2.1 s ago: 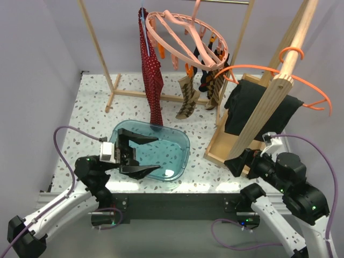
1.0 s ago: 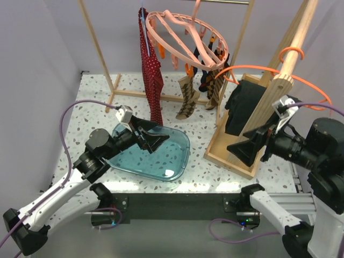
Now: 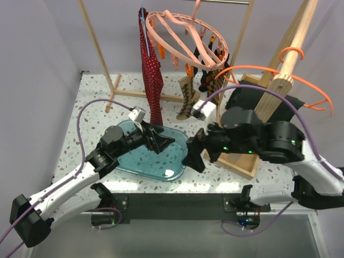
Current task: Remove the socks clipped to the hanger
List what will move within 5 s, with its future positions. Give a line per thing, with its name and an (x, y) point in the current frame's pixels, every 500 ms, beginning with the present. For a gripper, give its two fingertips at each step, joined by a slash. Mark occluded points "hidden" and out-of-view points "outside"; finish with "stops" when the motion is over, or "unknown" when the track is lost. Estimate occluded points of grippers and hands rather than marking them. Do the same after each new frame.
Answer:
tan and brown argyle sock: (188, 97) (188, 97) hidden hidden hidden (189, 99) (190, 101) (194, 107) (195, 108) (190, 113) (175, 125)
robot's left gripper: (163, 130)/(174, 139) (157, 130)/(168, 136) (167, 128)/(179, 132) (179, 105)/(192, 113) (181, 90)/(196, 99) (190, 89)/(196, 93) (196, 93)/(196, 93) (202, 98)/(202, 98) (202, 99)/(202, 99) (200, 105)/(200, 105) (190, 122)/(190, 122)
robot's right gripper: (182, 160)/(196, 142) (167, 125)/(190, 116) (158, 97)/(182, 91) (165, 93)/(189, 89) (167, 85)/(191, 81) (172, 71)/(196, 70) (179, 68)/(197, 68) (182, 67)/(198, 67) (189, 69)/(198, 69) (191, 70)/(195, 70) (193, 69)/(198, 70)

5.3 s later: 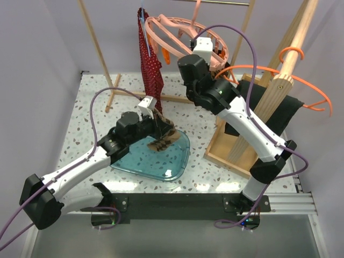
pink round clip hanger: (187, 41) (186, 41) (183, 42) (181, 42) (182, 42) (183, 41) (186, 42) (183, 41) (182, 39) stops
tan and brown argyle sock: (164, 133) (163, 150) stops
brown striped sock: hidden (211, 91) (210, 91) hidden hidden hidden (214, 112) (211, 112) (201, 116) (192, 120) (187, 122)
dark brown argyle sock: (219, 82) (218, 82) hidden hidden hidden hidden hidden hidden hidden hidden (205, 98)
red polka-dot cloth on blue hanger: (152, 70) (152, 70) (149, 69) (146, 64) (143, 64) (146, 64) stops
robot's left gripper: (171, 125)/(172, 126) (162, 133)/(173, 136) (178, 119)/(190, 124) (209, 98)/(222, 105) (215, 88)/(225, 92) (219, 92)/(219, 92) (217, 99)/(217, 99) (208, 103)/(208, 103) (198, 107)/(198, 107) (187, 113)/(187, 113) (183, 116)/(183, 116)
robot's right gripper: (192, 71)/(197, 72) (187, 71)/(192, 72) (182, 70)/(187, 70) (181, 70)/(186, 70) (183, 72)/(188, 72) (184, 73)/(190, 74) (179, 80)/(195, 79) (188, 91)/(207, 88) (189, 91)/(207, 90) (184, 83)/(200, 83) (180, 81)/(195, 81)

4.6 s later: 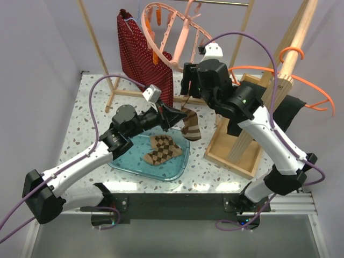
brown striped sock: (190, 121) (186, 122) (185, 122) (185, 122) (183, 126) (172, 137) (157, 145) (152, 148) stops
dark brown argyle sock: hidden (205, 98) (199, 101) (198, 104) (197, 104) (196, 105) (195, 105) (196, 105) (196, 105) (198, 105) (198, 107)
robot's left gripper: (186, 113)/(186, 113) (182, 116)/(182, 116) (181, 116)/(181, 116) (181, 116)/(181, 116) (181, 117)/(181, 117) (172, 126)/(172, 126) (153, 129)/(166, 134) (148, 129)/(162, 133) (175, 121)/(187, 127) (195, 107)/(204, 111) (201, 105)/(201, 105)
robot's right gripper: (182, 82)/(198, 82) (181, 80)/(195, 80) (180, 76)/(193, 77) (177, 77)/(189, 78) (182, 77)/(184, 77) stops

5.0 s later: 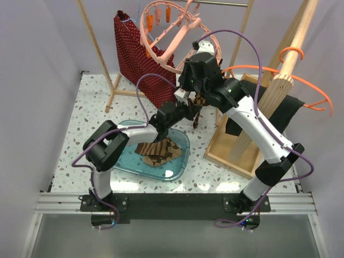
dark brown argyle sock: (198, 106) (200, 109) (200, 115) (199, 117) (197, 116) (194, 116) (192, 116) (191, 116) (189, 117) (184, 127) (174, 138)
robot's left gripper: (201, 105)/(201, 105) (200, 107)/(200, 107) (200, 115)/(200, 115) (198, 115)/(198, 115) (195, 116)/(195, 116) (191, 117)/(191, 117) (190, 117)/(190, 117) (189, 118)/(189, 118) (187, 119)/(187, 119) (182, 125)/(182, 125) (179, 132)/(179, 132)
robot's right gripper: (180, 79)/(183, 79) (178, 81)/(186, 81) (179, 87)/(192, 87) (193, 86)/(207, 86) (194, 79)/(208, 79) (189, 80)/(203, 80) (187, 81)/(198, 81) (188, 80)/(194, 80) (186, 80)/(192, 80) stops

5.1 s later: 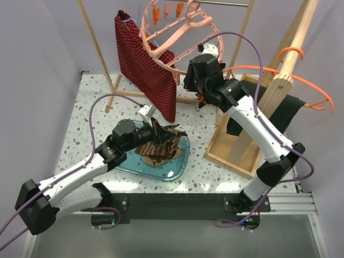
dark brown argyle sock: (172, 140) (160, 148) (157, 148) stops
robot's left gripper: (174, 133)/(174, 133) (156, 135)/(165, 138) (144, 138)/(154, 139) (157, 125)/(167, 128) (190, 112)/(199, 116) (203, 102)/(210, 105) (199, 98)/(208, 101) (197, 97)/(207, 100) (192, 100)/(204, 103) (196, 92)/(206, 96) (202, 96)/(202, 96)

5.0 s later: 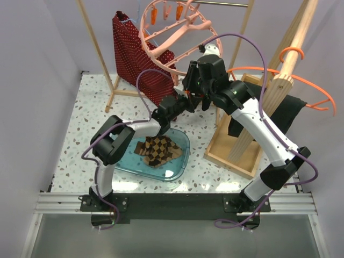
red, orange and black argyle sock: (198, 96) (200, 111) (198, 113) (196, 113) (197, 115) (200, 118) (201, 119) (201, 119) (197, 125) (186, 136) (176, 143)
robot's left gripper: (201, 97)/(201, 97) (200, 100)/(200, 100) (198, 108)/(198, 108) (195, 110)/(195, 110) (198, 114)/(198, 114) (202, 118)/(202, 118) (202, 118)/(202, 118) (203, 119)/(203, 119) (201, 124)/(201, 124) (184, 130)/(184, 130) (166, 136)/(166, 136)
robot's right gripper: (183, 82)/(188, 82) (183, 88)/(198, 89) (194, 91)/(208, 92) (195, 79)/(207, 80) (195, 78)/(205, 80) (194, 80)/(203, 82) (196, 79)/(202, 80) (197, 79)/(203, 80) (196, 78)/(202, 79) (196, 81)/(201, 81) (194, 81)/(199, 82)

